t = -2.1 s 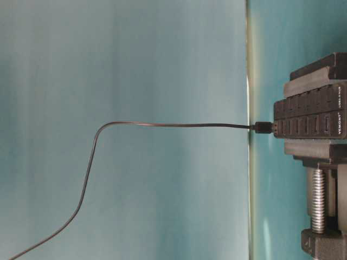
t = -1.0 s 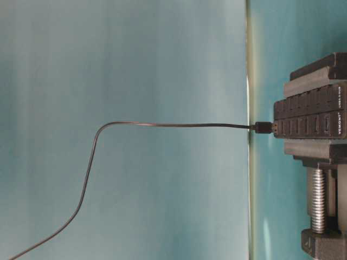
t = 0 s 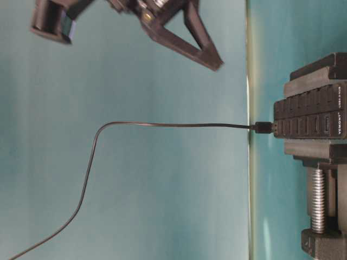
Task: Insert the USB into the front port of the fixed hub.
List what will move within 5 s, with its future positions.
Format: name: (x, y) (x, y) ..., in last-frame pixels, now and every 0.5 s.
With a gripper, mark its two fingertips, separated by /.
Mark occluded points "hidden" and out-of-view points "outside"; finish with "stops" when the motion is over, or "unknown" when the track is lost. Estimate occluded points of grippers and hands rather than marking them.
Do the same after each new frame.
robot's right gripper: (219, 71)/(219, 71) (251, 101)/(251, 101) (249, 110)/(249, 110) (248, 118)/(247, 117) (262, 123)/(244, 117) (267, 139)/(248, 132) (267, 140)/(251, 134) (260, 138)/(251, 135) (259, 135)/(249, 132) (259, 133)/(251, 131) (254, 136)/(250, 135)

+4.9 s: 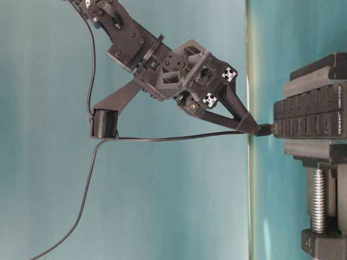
black USB cable plug: (265, 129) (250, 132) (227, 128) (219, 126) (227, 127) (265, 130) (288, 128) (296, 126) (299, 126) (301, 127) (304, 127)
robot's right gripper: (254, 136)/(251, 135) (237, 137)/(234, 136) (201, 132)/(199, 131) (203, 127)/(201, 127) (203, 131)/(202, 130) (249, 136)/(246, 136) (269, 134)/(266, 134) (281, 132)/(277, 132) (282, 134)/(278, 134) (288, 129)/(284, 129) (288, 134)/(284, 133)

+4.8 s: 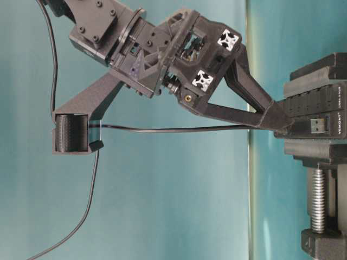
black USB cable plug: (303, 127) (306, 128) (306, 128) (303, 128) (299, 127) (300, 126) (304, 121) (307, 123) (309, 126) (311, 125) (314, 124)
robot's right gripper: (287, 133)/(283, 133) (291, 133)/(287, 133) (292, 133)/(288, 133) (293, 127)/(288, 127) (281, 133)/(277, 132) (285, 130)/(281, 129) (290, 124)/(285, 124) (293, 131)/(289, 131) (293, 134)/(288, 134) (296, 134)/(291, 134) (305, 129)/(301, 129)

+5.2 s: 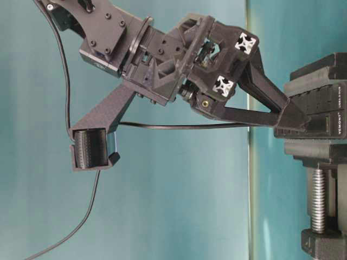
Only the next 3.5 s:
robot's right gripper: (308, 129)/(304, 128) (319, 126)/(314, 125) (320, 126)/(315, 126) (317, 128)/(312, 128) (317, 133)/(305, 132) (301, 135)/(278, 132) (297, 132)/(275, 130) (293, 119)/(271, 120)

